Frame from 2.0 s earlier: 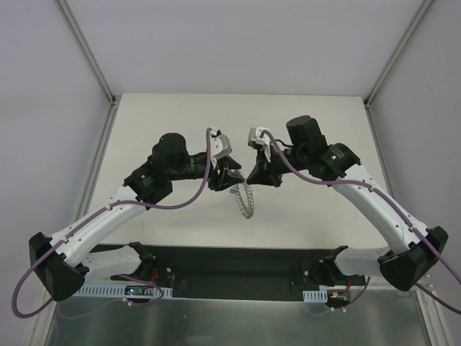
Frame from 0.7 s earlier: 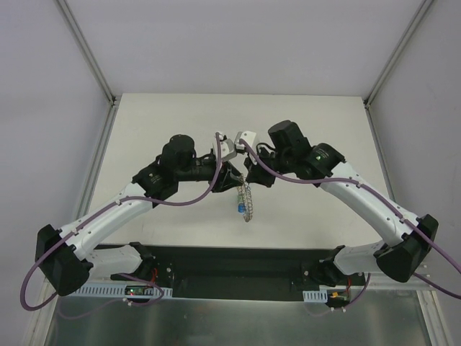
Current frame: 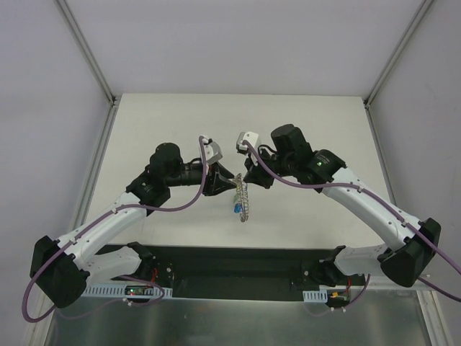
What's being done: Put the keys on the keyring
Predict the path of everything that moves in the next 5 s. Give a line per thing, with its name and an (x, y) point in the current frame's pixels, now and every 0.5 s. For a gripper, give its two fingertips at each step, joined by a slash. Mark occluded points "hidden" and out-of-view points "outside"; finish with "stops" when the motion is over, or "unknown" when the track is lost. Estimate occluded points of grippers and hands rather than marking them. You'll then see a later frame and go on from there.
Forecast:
metal keyring disc with tagged keys: (242, 199) (243, 198) (243, 197) (241, 197) (242, 193) (242, 190) (242, 188) (241, 187) (241, 187) (241, 185) (236, 186)
robot's left gripper: (235, 176)/(237, 184) (241, 174)/(242, 179) (242, 177)/(242, 180) (241, 177)/(241, 177) (241, 170)/(241, 171) (242, 165)/(242, 166) (242, 165)/(242, 165) (241, 164)/(241, 164) stops
robot's right gripper: (244, 179)/(245, 179) (244, 179)/(244, 179) (243, 179)/(243, 179) (244, 180)/(246, 175) (250, 174)/(253, 167) (245, 173)/(249, 166) (243, 174)/(247, 164) (249, 165)/(257, 156) (243, 168)/(249, 159) (242, 167)/(242, 166) (239, 167)/(239, 167)

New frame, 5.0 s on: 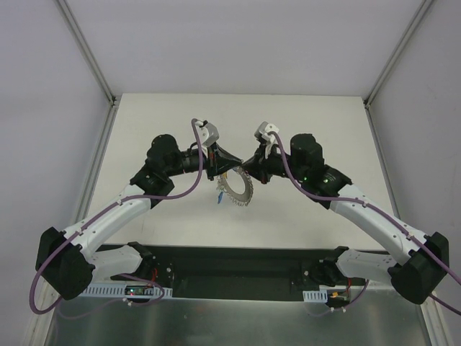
metal keyring disc with tagged keys: (236, 186) (251, 186) (245, 189) (246, 187) (248, 187) (246, 188) (245, 188) (244, 186) (246, 183) (261, 165) (282, 152)
robot's left gripper: (242, 160)/(242, 161) (238, 163)/(240, 168) (237, 162)/(241, 172) (241, 165)/(245, 172) (242, 169)/(246, 175) (242, 173)/(243, 174) (240, 171)/(241, 172) (241, 168)/(241, 169) (238, 168)/(239, 170) (215, 154)/(231, 169) (170, 156)/(194, 156)
robot's right gripper: (239, 167)/(239, 167) (246, 165)/(246, 165) (245, 168)/(245, 168) (244, 167)/(244, 167) (245, 169)/(245, 169) (245, 169)/(245, 169) (248, 169)/(248, 169) (246, 171)/(246, 171) (245, 169)/(245, 169) (263, 157)/(263, 157) (294, 129)/(295, 129)

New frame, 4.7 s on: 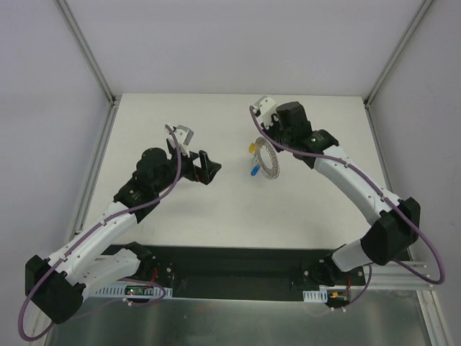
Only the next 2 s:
metal keyring disc with tagged keys: (267, 158) (292, 149) (297, 159) stops
robot's left gripper: (198, 153)/(220, 164) (160, 160)/(184, 156) (138, 161)/(165, 155) (111, 146)/(143, 140) (93, 133)/(129, 127)
robot's right gripper: (274, 136)/(274, 136) (307, 150)/(309, 149) (308, 172)/(332, 173) (341, 135)/(372, 141) (369, 124)/(406, 133)

